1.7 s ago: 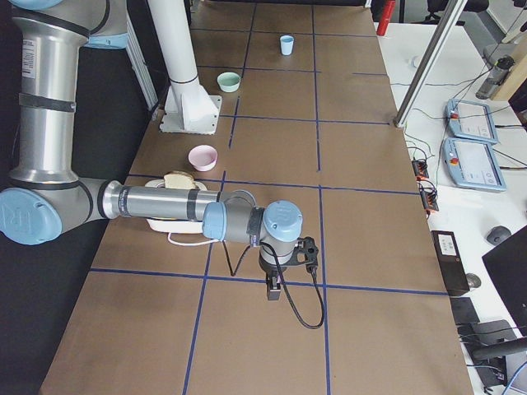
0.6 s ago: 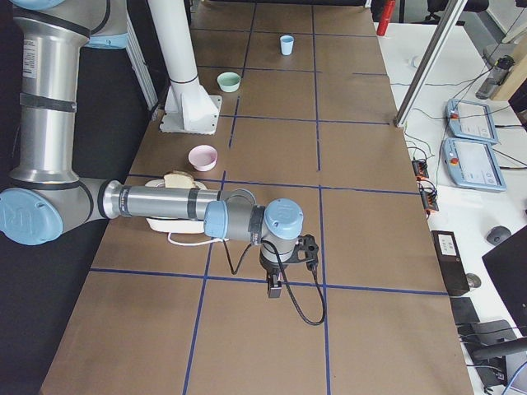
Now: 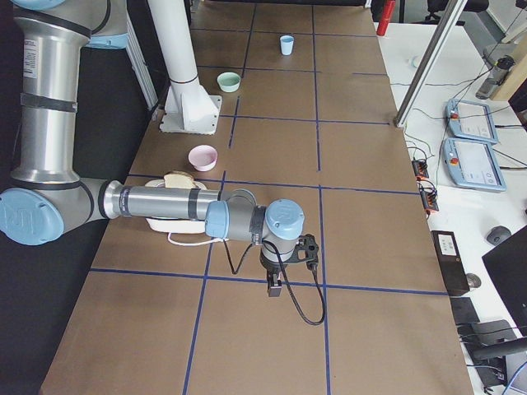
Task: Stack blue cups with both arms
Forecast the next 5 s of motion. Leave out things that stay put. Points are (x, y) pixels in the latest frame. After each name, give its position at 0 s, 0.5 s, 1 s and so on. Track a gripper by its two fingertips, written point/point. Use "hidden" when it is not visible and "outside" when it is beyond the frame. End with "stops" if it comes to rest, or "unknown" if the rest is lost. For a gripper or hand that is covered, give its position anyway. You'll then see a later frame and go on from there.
light blue cup: (287, 45) (287, 45) (287, 45) (287, 45) (287, 45) (291, 54) (297, 65) (298, 77) (291, 90) (284, 104) (282, 109)
robot's left gripper: outside/(297, 5) (296, 19)/(293, 25) (288, 29)/(287, 36) (285, 36)/(285, 42) (284, 44)/(284, 45) (285, 47)/(285, 47) (300, 57)/(300, 57) (292, 84)/(292, 85) (281, 104)/(281, 104) (279, 105)/(279, 108) (283, 87)/(282, 97)
robot's right gripper: (269, 261)/(271, 290) (268, 260)/(270, 289) (268, 260)/(270, 290) (267, 261)/(269, 290) (267, 261)/(269, 290) (267, 261)/(269, 290) (267, 260)/(270, 289) (268, 260)/(270, 289) (268, 260)/(270, 289) (270, 258)/(272, 287) (277, 249)/(281, 278)

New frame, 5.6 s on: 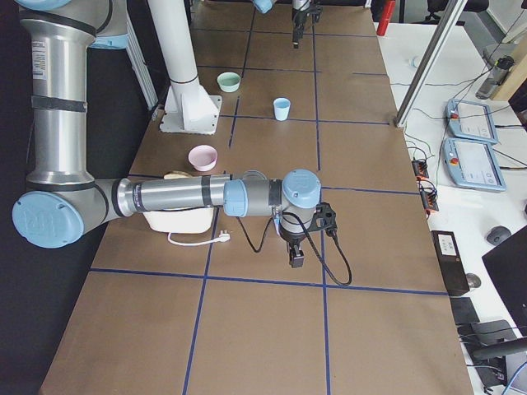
light blue cup: (283, 225) (283, 225) (283, 225) (283, 225) (283, 225) (283, 225) (283, 225) (283, 225) (286, 214) (296, 173) (305, 132)
robot's left gripper: (299, 40)/(295, 49) (306, 6)/(301, 13) outside stops
robot's right gripper: (286, 235)/(293, 263) (288, 230)/(294, 257) (290, 224)/(295, 250) (286, 217)/(289, 242) (284, 217)/(287, 240) (287, 218)/(291, 241) (283, 225)/(287, 247) (283, 230)/(285, 242) (287, 229)/(287, 230) (305, 198)/(305, 199) (307, 139)/(307, 140)

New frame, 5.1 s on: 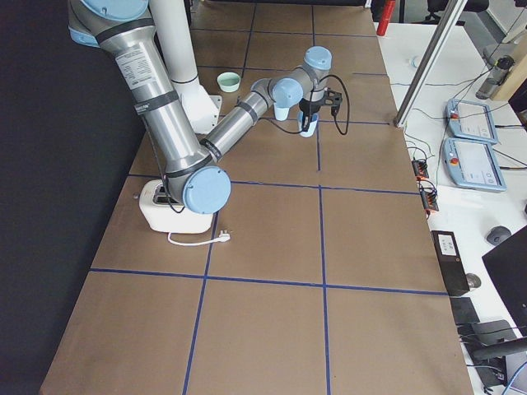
light blue cup: (307, 124) (298, 111) (289, 98) (284, 95) (283, 101) (282, 107) stops
robot's left gripper: outside outside outside outside outside outside outside outside outside/(282, 0) stops
robot's right gripper: (305, 130)/(305, 131) (290, 103)/(290, 103) (283, 97)/(283, 98) (281, 98)/(281, 98) (280, 97)/(279, 101) (288, 92)/(283, 105) (314, 116)/(312, 133) (316, 174)/(321, 196) (280, 234)/(284, 262) (262, 251)/(263, 281) (261, 251)/(262, 281)

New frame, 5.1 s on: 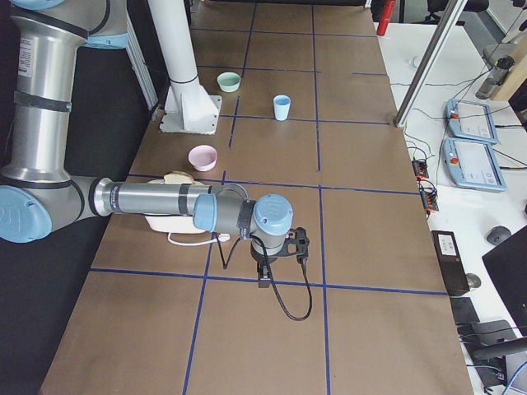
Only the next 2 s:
robot's right gripper: (261, 251)/(262, 281) (261, 252)/(262, 281) (259, 257)/(259, 286) (255, 263)/(256, 292) (250, 268)/(251, 298)

